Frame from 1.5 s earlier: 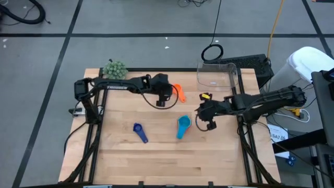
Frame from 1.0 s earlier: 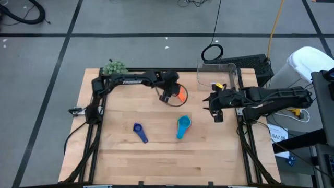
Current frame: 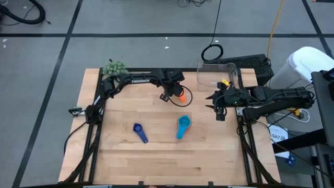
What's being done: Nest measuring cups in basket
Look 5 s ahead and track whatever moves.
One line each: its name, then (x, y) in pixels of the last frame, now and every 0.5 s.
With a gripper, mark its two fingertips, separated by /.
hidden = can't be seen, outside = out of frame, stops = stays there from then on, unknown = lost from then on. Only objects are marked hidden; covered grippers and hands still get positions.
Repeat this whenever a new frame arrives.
orange measuring cup: (179, 92) (179, 92) (179, 92) (180, 92) (181, 92) (180, 95) (177, 100) (174, 106) (172, 110) stops
robot's left gripper: (176, 89)/(173, 93) (178, 89)/(176, 93) (176, 91)/(174, 95) (175, 86)/(175, 90) (175, 87)/(176, 90) (171, 95)/(171, 95) (167, 106)/(167, 106) (166, 106)/(166, 106) (167, 103)/(167, 109) (163, 110)/(163, 116) (164, 109)/(164, 115)
robot's right gripper: (206, 105)/(206, 99) (205, 105)/(206, 99) (204, 105)/(205, 99) (203, 105)/(203, 99) (201, 109)/(201, 103) (201, 109)/(201, 103) (202, 110)/(202, 104) stops

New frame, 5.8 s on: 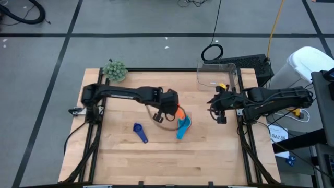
orange measuring cup: (178, 110) (181, 122) (182, 124) (184, 125) (187, 124) stops
robot's left gripper: (171, 108)/(171, 108) (177, 123)/(176, 124) (179, 119)/(178, 120) (178, 121)/(178, 121) (183, 119)/(181, 121) (174, 108)/(172, 111) (144, 114)/(146, 118) (134, 123)/(136, 126) (132, 127)/(135, 129) stops
robot's right gripper: (207, 109)/(207, 103) (210, 101)/(212, 96) (209, 105)/(210, 99) (209, 105)/(210, 100) (210, 106)/(210, 100) (210, 106)/(211, 100) (210, 107)/(210, 101) (208, 108)/(208, 102) (209, 110)/(209, 104) (210, 112)/(210, 107) (211, 113)/(210, 107)

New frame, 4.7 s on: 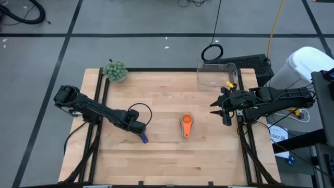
dark blue measuring cup: (140, 132) (144, 132) (149, 133) (154, 132) (165, 128) (175, 125) (184, 122) (185, 124) stops
robot's left gripper: (132, 126)/(135, 127) (133, 128)/(136, 129) (137, 129)/(137, 129) (154, 122)/(155, 122) (168, 106)/(168, 106) (181, 110)/(181, 111) (182, 113)/(182, 113) (183, 115)/(183, 115) stops

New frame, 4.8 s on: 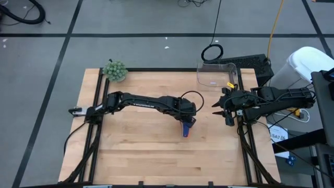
robot's left gripper: (184, 116)/(185, 116) (184, 117)/(185, 118) (183, 116)/(187, 119) (189, 111)/(193, 116) (190, 99)/(192, 105) (169, 109)/(171, 115) (158, 124)/(161, 130) (156, 129)/(159, 135) (155, 131)/(159, 137) (156, 132)/(160, 138) (158, 135)/(161, 140)
robot's right gripper: (213, 113)/(212, 107) (213, 113)/(212, 107) (213, 114)/(212, 108) (211, 122)/(210, 117) (207, 129)/(203, 124) (197, 129)/(192, 122) (196, 133)/(188, 129) (193, 135)/(185, 132) (189, 132)/(182, 130) (187, 128)/(179, 125) (187, 128)/(180, 125)

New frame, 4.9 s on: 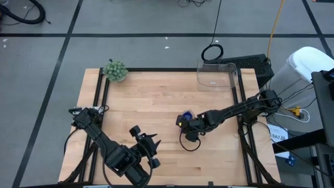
robot's right gripper: (187, 128)/(179, 125) (189, 129)/(181, 125) (184, 129)/(176, 125) (185, 121)/(179, 116) (187, 116)/(183, 111) (188, 115)/(183, 110) (190, 123)/(185, 118) (188, 127)/(182, 122) stops

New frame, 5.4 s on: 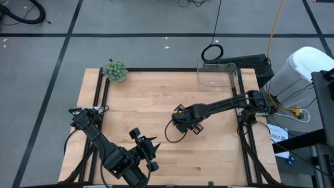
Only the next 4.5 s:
robot's right gripper: (187, 123)/(183, 118) (188, 124)/(184, 118) (190, 124)/(185, 119) (189, 124)/(183, 117) (189, 122)/(186, 117) (189, 119)/(186, 116) (191, 111)/(188, 107) (196, 94)/(194, 90) (199, 80)/(198, 76) (199, 82)/(198, 78)

